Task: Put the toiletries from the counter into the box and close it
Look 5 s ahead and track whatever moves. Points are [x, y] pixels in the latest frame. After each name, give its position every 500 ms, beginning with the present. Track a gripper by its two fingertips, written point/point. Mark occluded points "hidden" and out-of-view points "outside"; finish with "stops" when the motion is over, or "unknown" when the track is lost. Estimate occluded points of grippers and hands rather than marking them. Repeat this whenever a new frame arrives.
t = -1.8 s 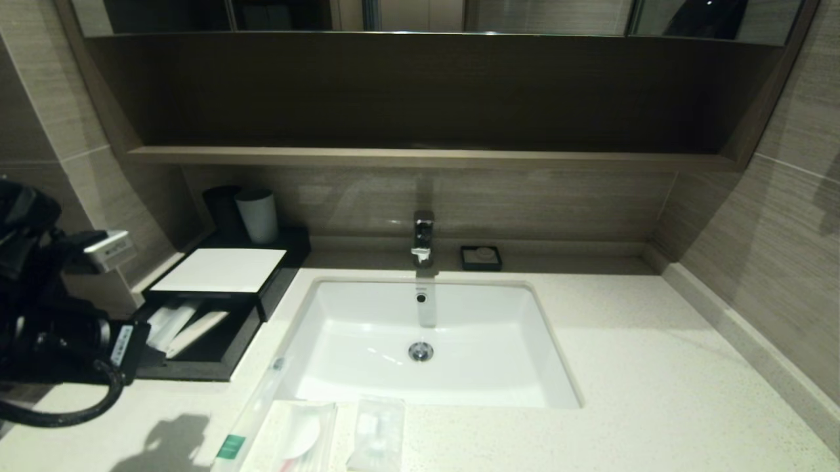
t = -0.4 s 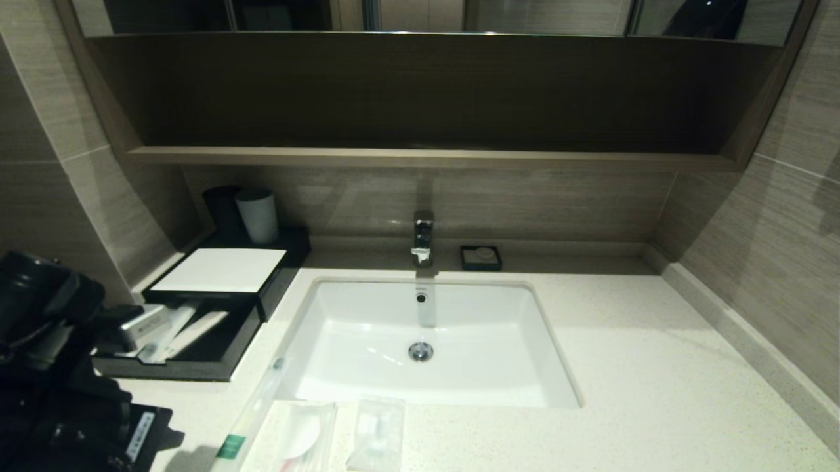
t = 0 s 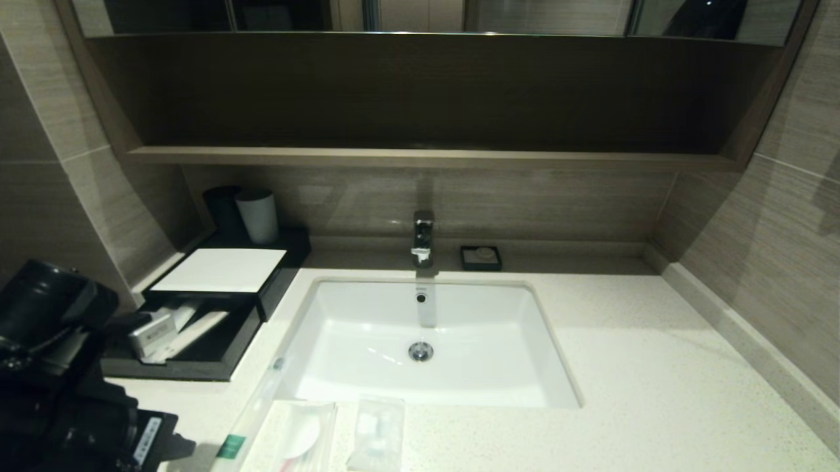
robot's left gripper: [167, 442]/[189, 446] [161, 446]/[221, 456] [171, 452]/[241, 470] [170, 455]/outside [174, 459]/outside [183, 457]/[259, 471] [187, 458]/[261, 471] [187, 459]/[262, 471] [187, 461]/outside stops

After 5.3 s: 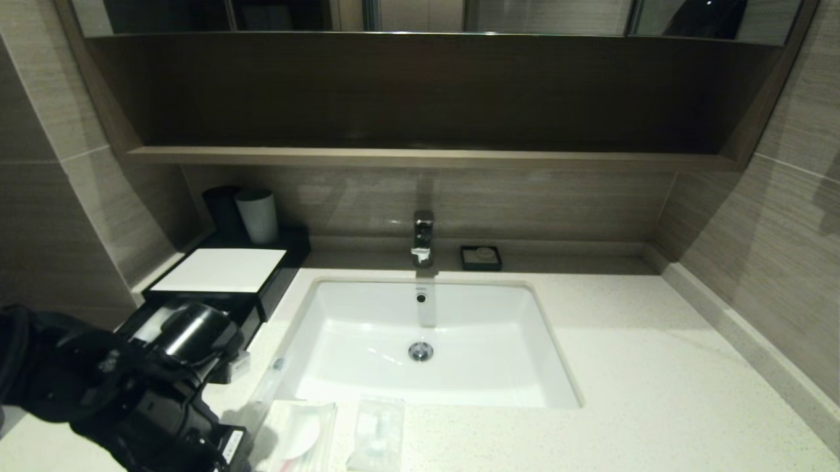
wrapped toothbrush with green label: [253, 412] [256, 414] [247, 396] [219, 359] [184, 327] [164, 325] [155, 328] [153, 333] [123, 346] [119, 353] [132, 348]
robot's left gripper: [204, 466]/outside [218, 470]/[220, 470] [212, 450]/[214, 451] [194, 410]/[196, 410] [157, 366]/[160, 366] [139, 353]/[141, 353] [128, 359]/[130, 359] [133, 355]/[135, 356] [91, 377]/[93, 377] [82, 386]/[84, 386] [102, 374]/[105, 374]

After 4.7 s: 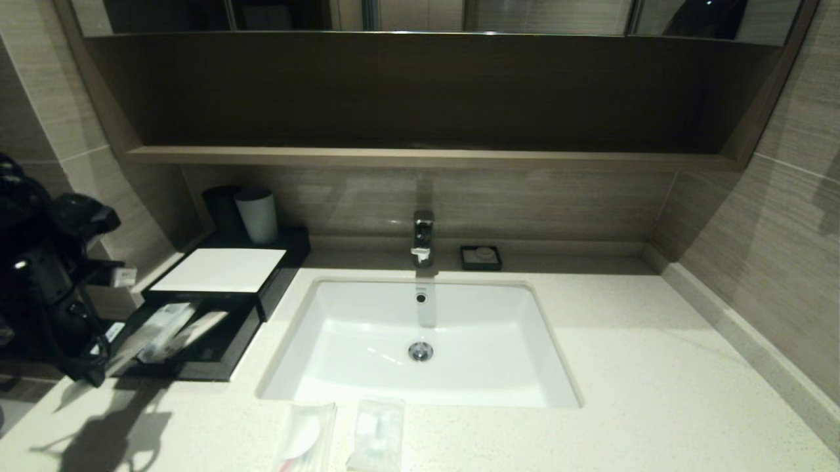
wrapped toothbrush with green label: [122, 354] [137, 345] [148, 344] [157, 340] [165, 337] [168, 338] [170, 338] [176, 335] stops
robot's left gripper: [90, 383]/[92, 383] [106, 372]/[108, 372] [119, 369]/[121, 370] [135, 364]/[137, 364] [145, 354]/[147, 354] [155, 350]/[157, 350] [164, 343]/[166, 343] [175, 335]/[177, 335] [182, 332]/[183, 332] [185, 324]/[187, 324] [181, 320]/[194, 320]

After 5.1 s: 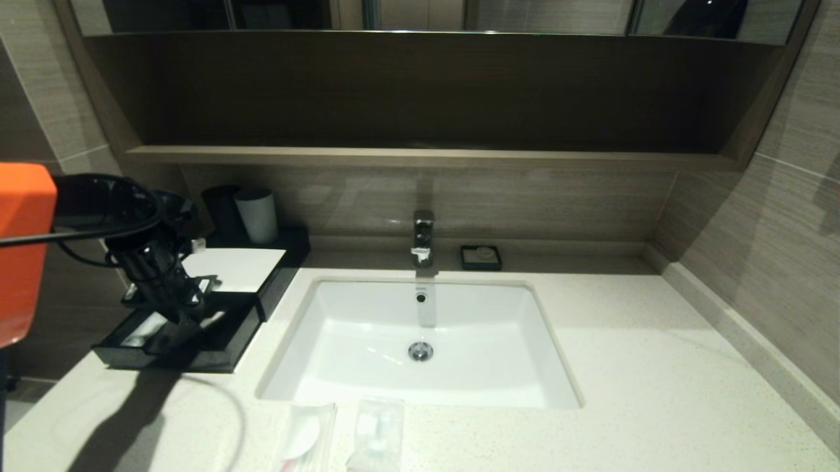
robot's left gripper: [178, 320]/[196, 321] [159, 314]/[206, 317] [137, 293]/[200, 296] [124, 283]/[198, 286] [134, 314]/[214, 308] [177, 356]/[259, 350] [258, 377]/[317, 370] [299, 391]/[301, 391] [310, 397]/[312, 397] [321, 393]/[323, 393] [331, 395]/[333, 394]

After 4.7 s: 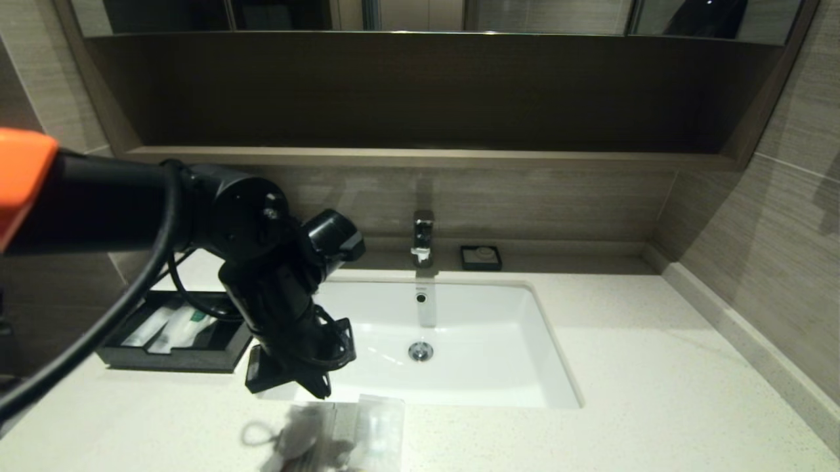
robot's left gripper: [322, 392]/[324, 392] [332, 395]/[334, 394] [329, 397]/[331, 396] [320, 405]/[322, 404] [319, 406]/[321, 405] [322, 405]/[324, 403] [302, 415]/[338, 388] [281, 431]/[337, 387] [274, 439]/[338, 389] [276, 446]/[343, 395] [278, 448]/[345, 397]

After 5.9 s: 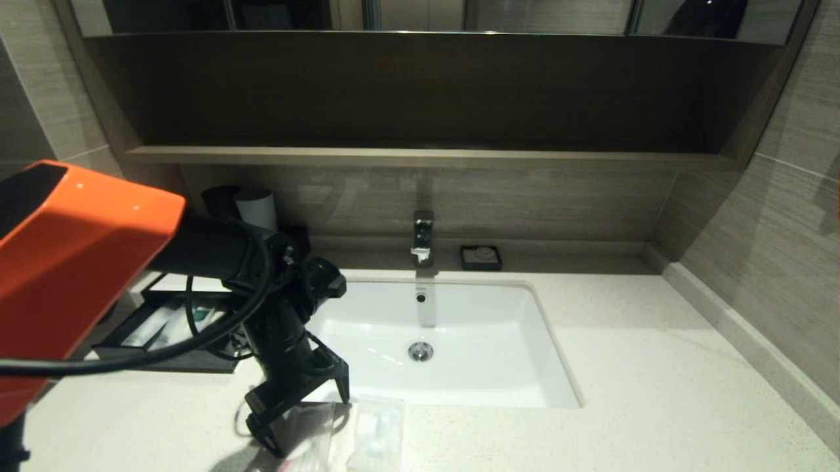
clear packet with cotton pads: [304, 438] [308, 439] [315, 433] [305, 398] [255, 332] [229, 305] [217, 306] [206, 315] [203, 320] [205, 324] [206, 326]
robot's left gripper: [278, 451]/[345, 401] [298, 436]/[328, 413] [312, 418]/[315, 416] [296, 375]/[300, 372] [241, 309]/[244, 307] [219, 290]/[222, 288] [200, 287]/[202, 285] [192, 300]/[194, 298] [192, 310]/[194, 307] [193, 314]/[195, 311] [186, 325]/[197, 313]

